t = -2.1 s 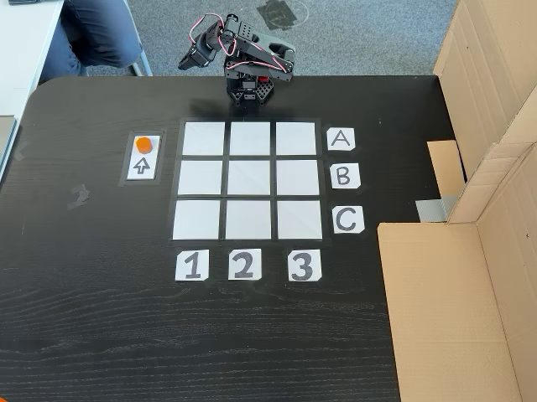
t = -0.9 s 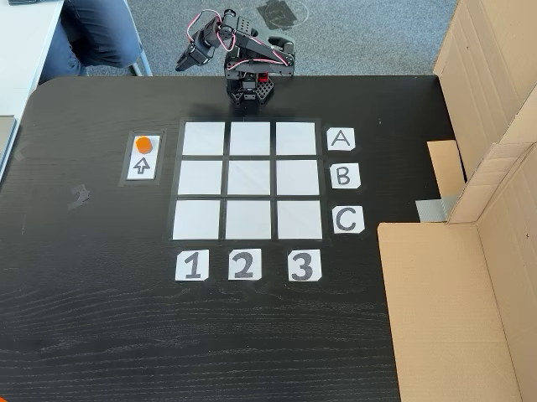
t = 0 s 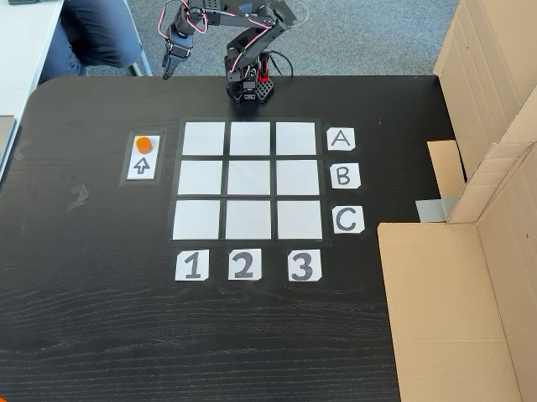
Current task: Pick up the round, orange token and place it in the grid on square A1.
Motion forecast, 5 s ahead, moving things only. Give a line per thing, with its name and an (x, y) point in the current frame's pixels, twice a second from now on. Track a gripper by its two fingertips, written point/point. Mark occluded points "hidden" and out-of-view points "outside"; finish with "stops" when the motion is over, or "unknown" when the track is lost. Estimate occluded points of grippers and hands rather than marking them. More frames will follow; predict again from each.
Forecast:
round orange token: (143, 145) (143, 145) (143, 145) (143, 145) (143, 145) (143, 145) (143, 145) (143, 145) (143, 144) (143, 143) (143, 130)
gripper: (165, 74)/(165, 64) (160, 85)/(158, 69) (151, 102)/(148, 84) (150, 123)/(143, 103) (148, 134)/(142, 114) (146, 140)/(139, 120) (141, 143)/(134, 123) (142, 145)/(135, 125) (143, 146)/(137, 128) (144, 146)/(139, 134) (144, 146)/(141, 138)

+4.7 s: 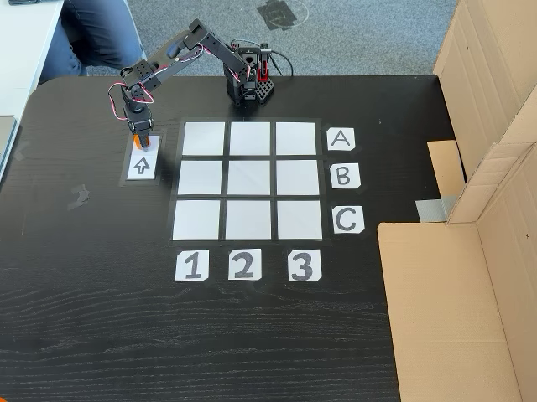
round orange token: (142, 141) (143, 123) (145, 106) (147, 89) (175, 90) (195, 101) (198, 114) (197, 124) (199, 127) (200, 130) (202, 131)
gripper: (144, 146)/(141, 137) (143, 146)/(139, 137) (137, 120)/(134, 111) (150, 95)/(147, 86) (178, 95)/(174, 87) (200, 105)/(194, 97) (201, 118)/(195, 110) (200, 129)/(194, 122) (203, 134)/(196, 127) (205, 136)/(197, 129) (203, 135)/(190, 123)

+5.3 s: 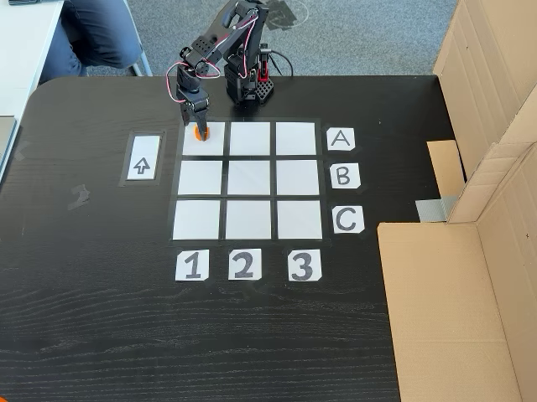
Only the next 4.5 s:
gripper: (193, 130)/(179, 114) (168, 108)/(158, 90) (165, 57)/(162, 39) (173, 33)/(176, 21) (181, 57)/(184, 50) (179, 66)/(181, 60) stops

